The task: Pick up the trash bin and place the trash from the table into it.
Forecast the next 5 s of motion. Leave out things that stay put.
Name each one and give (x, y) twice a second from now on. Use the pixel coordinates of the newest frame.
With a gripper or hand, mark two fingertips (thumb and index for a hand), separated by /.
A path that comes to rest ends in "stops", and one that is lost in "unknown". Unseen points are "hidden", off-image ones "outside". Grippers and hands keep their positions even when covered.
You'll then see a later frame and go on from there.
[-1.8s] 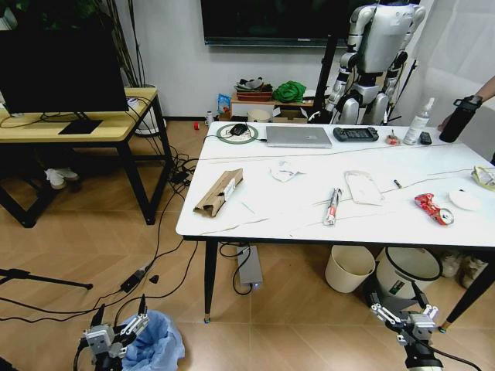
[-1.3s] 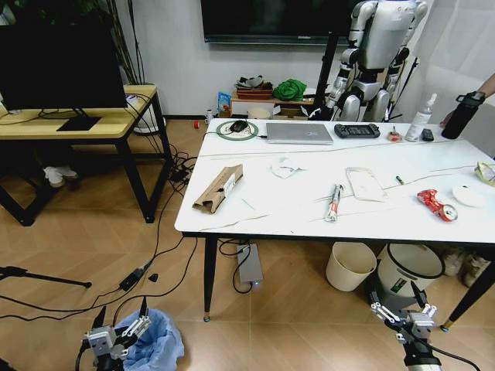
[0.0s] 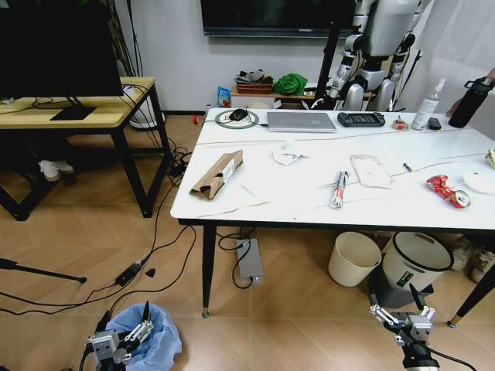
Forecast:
trash bin with blue liner: (141, 341) (138, 339) (136, 338) (133, 336) (131, 335) (129, 333) (126, 331) (124, 329) stops
silver and red tube wrapper: (340, 189) (342, 184) (344, 178) (346, 173) (348, 167) (351, 160) (355, 153) (357, 146) (360, 140) stops
flattened brown cardboard box: (217, 175) (217, 169) (216, 164) (216, 158) (215, 152) (214, 145) (213, 137) (212, 130) (212, 124) stops
pale blue tissue: (258, 186) (259, 181) (259, 175) (260, 170) (260, 164) (260, 157) (261, 150) (262, 143) (262, 136) stops
crumpled white paper: (288, 155) (289, 150) (290, 145) (291, 140) (292, 134) (293, 128) (295, 121) (296, 114) (298, 109) stops
human hand: (452, 117)/(446, 114) (456, 112)/(449, 110) (458, 108)/(452, 106) (461, 104)/(455, 102) (463, 100)/(457, 97) (467, 95)/(461, 92) (470, 90)/(464, 87) (473, 84)/(467, 82) (476, 80)/(470, 78) stops
robot's left gripper: (110, 312)/(145, 303) (110, 313)/(145, 304) (111, 313)/(145, 304) (111, 313)/(146, 304) (111, 313)/(146, 304) (112, 313)/(146, 305) (112, 314)/(146, 305) (112, 316)/(146, 307) (89, 318)/(123, 306) (54, 327)/(88, 311) (73, 330)/(103, 316)
robot's right gripper: (408, 286)/(373, 286) (408, 286)/(373, 286) (408, 286)/(372, 286) (407, 285)/(372, 286) (408, 285)/(372, 285) (408, 284)/(373, 284) (408, 284)/(373, 284) (407, 285)/(372, 285) (398, 289)/(364, 290) (377, 293)/(345, 294) (363, 303)/(332, 305)

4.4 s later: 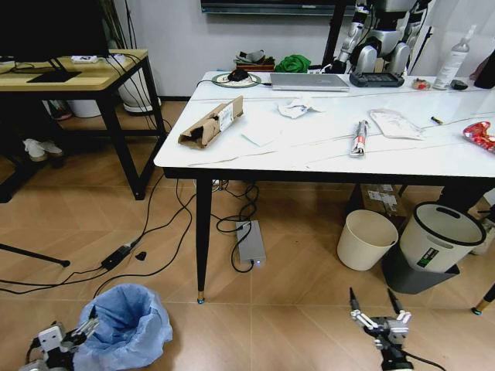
trash bin with blue liner: (122, 328) (123, 328) (124, 328) (127, 328) (137, 328) (145, 328) (164, 327) (185, 325) (194, 322) (202, 327) (209, 327)
silver and red tube wrapper: (360, 138) (360, 139) (360, 140) (360, 140) (360, 140) (360, 140) (359, 142) (357, 147) (354, 155) (351, 163) (348, 169)
flattened brown cardboard box: (211, 122) (211, 123) (212, 123) (212, 124) (212, 124) (212, 124) (212, 126) (213, 131) (214, 139) (214, 147) (215, 153)
pale blue tissue: (262, 134) (262, 135) (262, 136) (262, 136) (262, 136) (262, 136) (262, 138) (261, 144) (261, 152) (261, 160) (260, 166)
crumpled white paper: (298, 107) (298, 107) (298, 108) (298, 108) (298, 108) (298, 108) (297, 110) (296, 116) (294, 123) (292, 130) (291, 136)
human hand: (476, 79)/(470, 77) (476, 79)/(470, 77) (476, 80)/(470, 78) (476, 80)/(469, 78) (476, 80)/(469, 78) (476, 80)/(469, 78) (475, 82)/(469, 79) (472, 86)/(466, 83) (469, 91)/(463, 89) (465, 97)/(459, 94) (463, 101)/(456, 98)
robot's left gripper: (57, 322)/(92, 307) (64, 329)/(96, 315) (79, 335)/(105, 323) (88, 332)/(98, 327) (106, 324)/(106, 324) (109, 315)/(110, 315) (131, 318)/(131, 318) (156, 303)/(156, 303) (165, 299)/(165, 299) (171, 303)/(171, 303) (172, 308)/(172, 308)
robot's right gripper: (387, 291)/(354, 292) (362, 301)/(331, 303) (367, 300)/(336, 302) (368, 299)/(337, 301) (369, 298)/(337, 300) (369, 298)/(337, 300) (370, 297)/(338, 300) (384, 305)/(351, 306) (396, 308)/(360, 309) (396, 303)/(360, 305) (387, 294)/(353, 296)

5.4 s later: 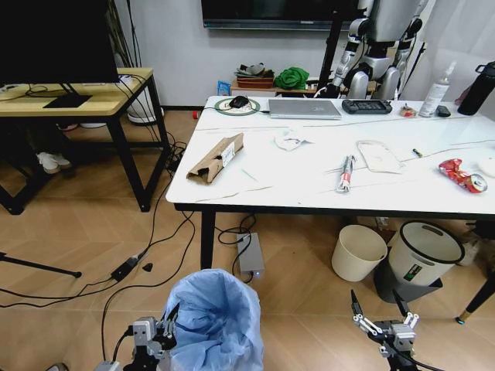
silver and red tube wrapper: (346, 174) (343, 180) (341, 185) (339, 191) (337, 196) (336, 201) (334, 206) (332, 210) (330, 215) (328, 219) (328, 221)
flattened brown cardboard box: (216, 158) (217, 165) (217, 171) (218, 176) (218, 181) (219, 186) (220, 192) (220, 197) (220, 202) (221, 205) (221, 207)
pale blue tissue: (260, 171) (259, 176) (259, 182) (258, 188) (258, 192) (258, 197) (258, 202) (257, 207) (257, 212) (256, 215) (256, 217)
crumpled white paper: (290, 140) (289, 145) (288, 151) (288, 156) (287, 161) (286, 166) (285, 171) (285, 175) (284, 180) (283, 184) (283, 185)
human hand: (460, 104)/(454, 102) (457, 109)/(451, 107) (455, 114)/(449, 111) (452, 118)/(445, 116) (449, 121)/(443, 119) (447, 126)/(441, 124) (445, 130)/(439, 128) (442, 134)/(435, 131) (439, 138)/(433, 135) (438, 141)/(432, 139) (437, 142)/(431, 140)
robot's right gripper: (391, 292)/(355, 294) (393, 287)/(356, 290) (393, 284)/(357, 287) (390, 283)/(355, 285) (390, 281)/(354, 283) (388, 280)/(353, 282) stops

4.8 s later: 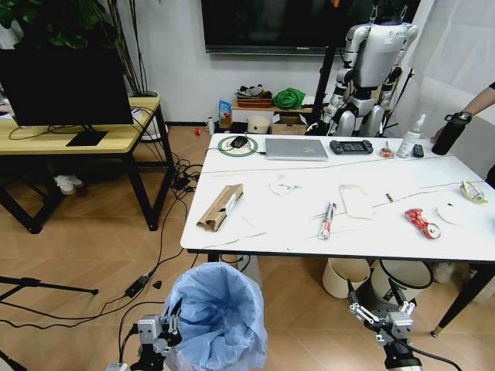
silver and red tube wrapper: (328, 221) (328, 221) (328, 221) (328, 221) (328, 221) (328, 221) (326, 218) (282, 235) (239, 252) (203, 270) (208, 313)
human hand: (437, 142)/(431, 140) (437, 142)/(431, 140) (437, 142)/(431, 140) (438, 142)/(431, 139) (438, 141)/(432, 139) (438, 141)/(432, 139) (438, 141)/(432, 139) (449, 142)/(446, 142) (460, 142)/(460, 145) (469, 142)/(472, 147) outside
robot's left gripper: (179, 300)/(179, 300) (171, 300)/(172, 300) (164, 302)/(164, 302) (167, 304)/(167, 304) (167, 303)/(167, 303) (167, 302)/(167, 302) (167, 301)/(167, 301) (179, 301)/(179, 301) (188, 301)/(188, 301) (184, 301)/(184, 301) (182, 298)/(182, 298)
robot's right gripper: (387, 281)/(351, 283) (383, 261)/(352, 258) (369, 239)/(339, 239) (360, 226)/(332, 226) (340, 218)/(315, 216) (336, 228)/(317, 227) (330, 228)/(325, 228) (321, 220)/(321, 220) (245, 258)/(245, 259) (219, 281)/(219, 281) (227, 279)/(216, 292)

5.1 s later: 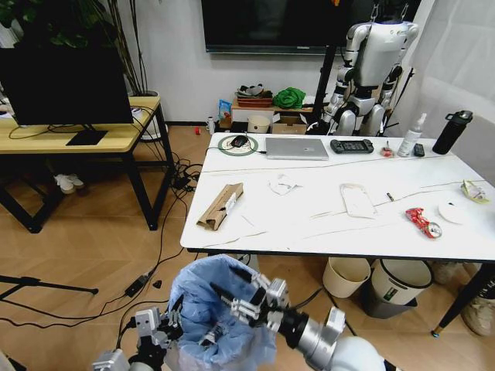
trash bin with blue liner: (220, 315) (206, 318) (199, 318) (198, 317) (198, 315) (200, 315) (201, 315) (201, 314) (200, 311) (204, 313) (205, 313)
silver and red tube wrapper: (213, 335) (194, 336) (189, 335) (189, 335) (190, 333) (192, 332) (193, 332) (193, 331) (193, 328) (194, 332) (194, 333)
flattened brown cardboard box: (221, 206) (221, 206) (221, 206) (221, 206) (220, 206) (206, 205) (199, 196) (194, 251) (187, 283) (199, 297) (204, 302)
human hand: outside outside outside outside outside (465, 140)/(468, 145) (442, 144)/(436, 141) stops
robot's left gripper: (181, 298)/(181, 298) (169, 294)/(170, 294) (164, 294)/(164, 294) stops
robot's right gripper: (230, 271)/(216, 287) (271, 198)/(248, 201) (226, 197)/(201, 197) (229, 211)/(204, 211) (225, 215)/(212, 215) (217, 209)/(216, 209) (219, 206)/(219, 206) (223, 259)/(222, 259) (216, 290)/(212, 293) (242, 221)/(224, 228) (265, 203)/(242, 206)

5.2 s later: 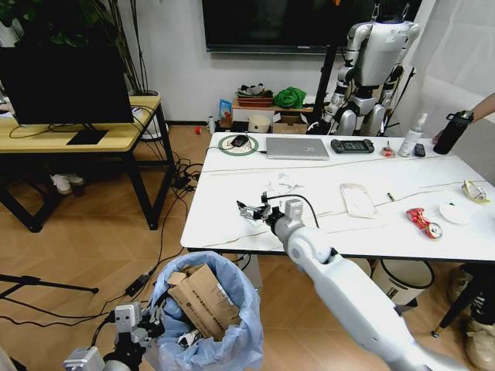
pale blue tissue: (256, 216) (257, 216) (254, 212) (230, 239) (203, 293) (214, 304) stops
robot's right gripper: (264, 200)/(240, 203) (271, 210)/(255, 214) (261, 217)/(257, 218) (233, 208)/(233, 208) (208, 289)/(203, 294) (226, 274)/(208, 294) (273, 191)/(248, 199) (288, 169)/(267, 168) (304, 179)/(282, 178) (297, 182)/(286, 182) (291, 183)/(291, 183)

